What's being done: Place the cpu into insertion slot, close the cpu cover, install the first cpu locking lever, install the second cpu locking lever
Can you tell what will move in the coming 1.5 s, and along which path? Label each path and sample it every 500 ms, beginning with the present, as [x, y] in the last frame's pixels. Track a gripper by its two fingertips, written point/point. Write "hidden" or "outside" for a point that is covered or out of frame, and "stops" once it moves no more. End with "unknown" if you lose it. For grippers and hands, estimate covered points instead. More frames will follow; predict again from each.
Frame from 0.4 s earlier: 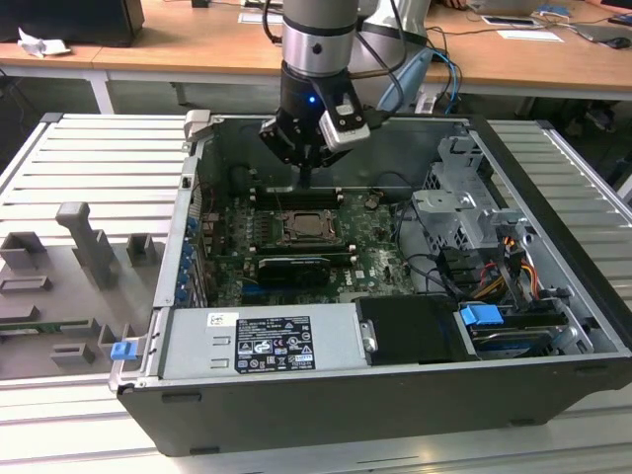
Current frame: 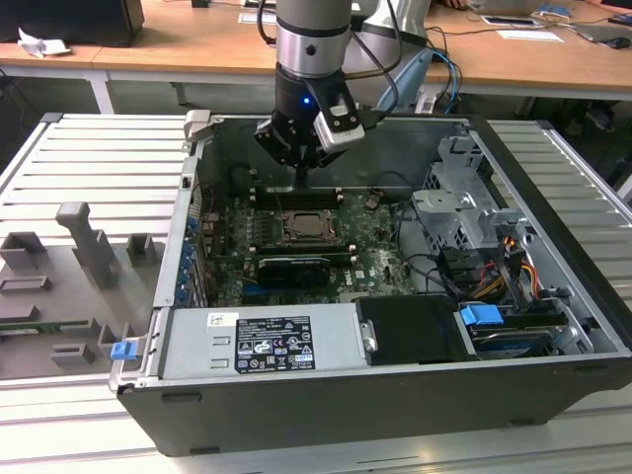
gripper: [301, 189]/[301, 189] [299, 193]/[298, 193] [280, 196]/[279, 196] [268, 198]/[268, 198]

